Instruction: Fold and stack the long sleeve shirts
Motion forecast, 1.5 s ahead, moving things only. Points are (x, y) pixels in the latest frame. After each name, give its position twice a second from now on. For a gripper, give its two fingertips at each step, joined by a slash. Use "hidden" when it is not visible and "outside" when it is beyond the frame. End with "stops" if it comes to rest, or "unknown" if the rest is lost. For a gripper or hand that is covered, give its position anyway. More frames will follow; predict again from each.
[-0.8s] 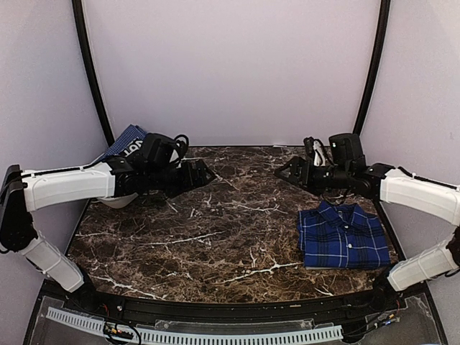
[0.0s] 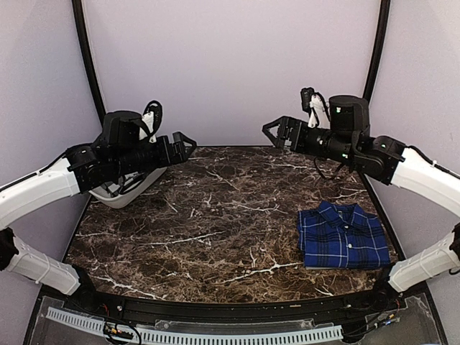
robot's right gripper: (264, 128)/(289, 134) (284, 124)/(311, 131) (288, 131)/(315, 137) (287, 135)/(314, 141)

